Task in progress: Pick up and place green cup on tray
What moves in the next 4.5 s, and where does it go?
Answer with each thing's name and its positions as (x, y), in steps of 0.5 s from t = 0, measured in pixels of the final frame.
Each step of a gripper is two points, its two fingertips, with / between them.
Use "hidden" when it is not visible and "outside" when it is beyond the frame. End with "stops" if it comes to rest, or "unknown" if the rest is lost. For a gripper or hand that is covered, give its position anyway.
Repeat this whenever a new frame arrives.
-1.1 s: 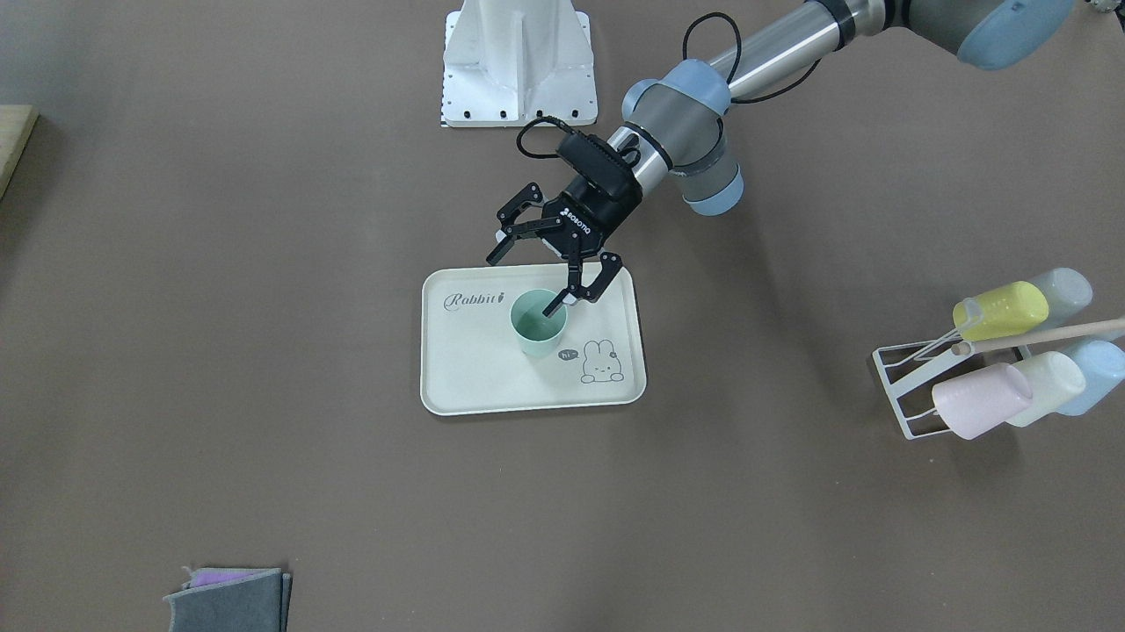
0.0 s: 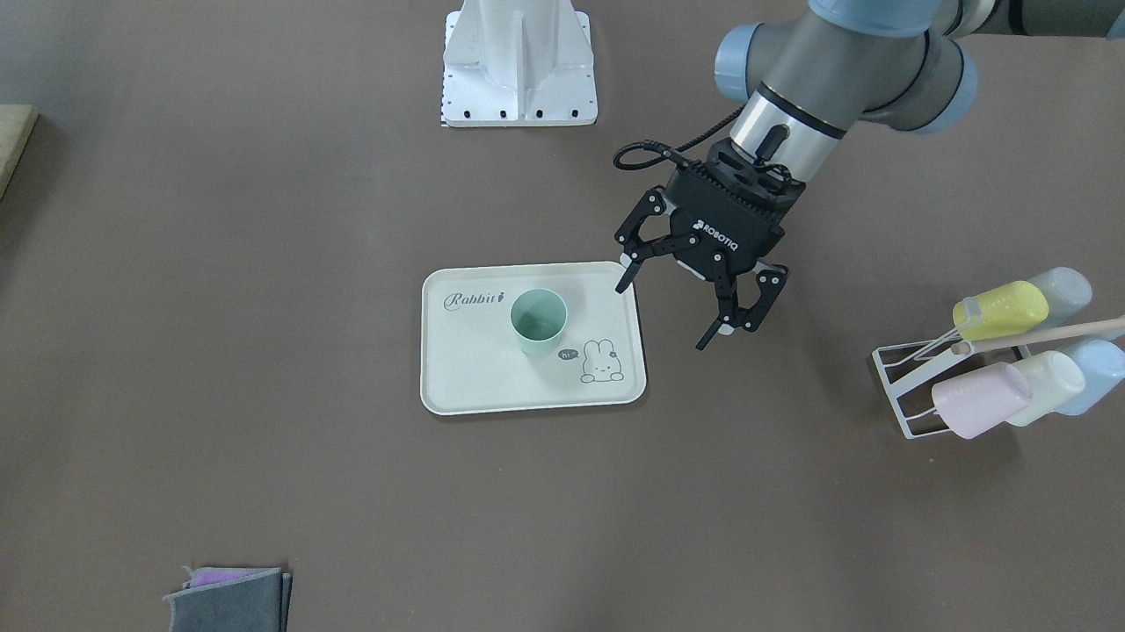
robot's left gripper: (698, 346)/(625, 294) (805, 312)/(735, 273) (1018, 310)/(937, 290) outside outside outside stops

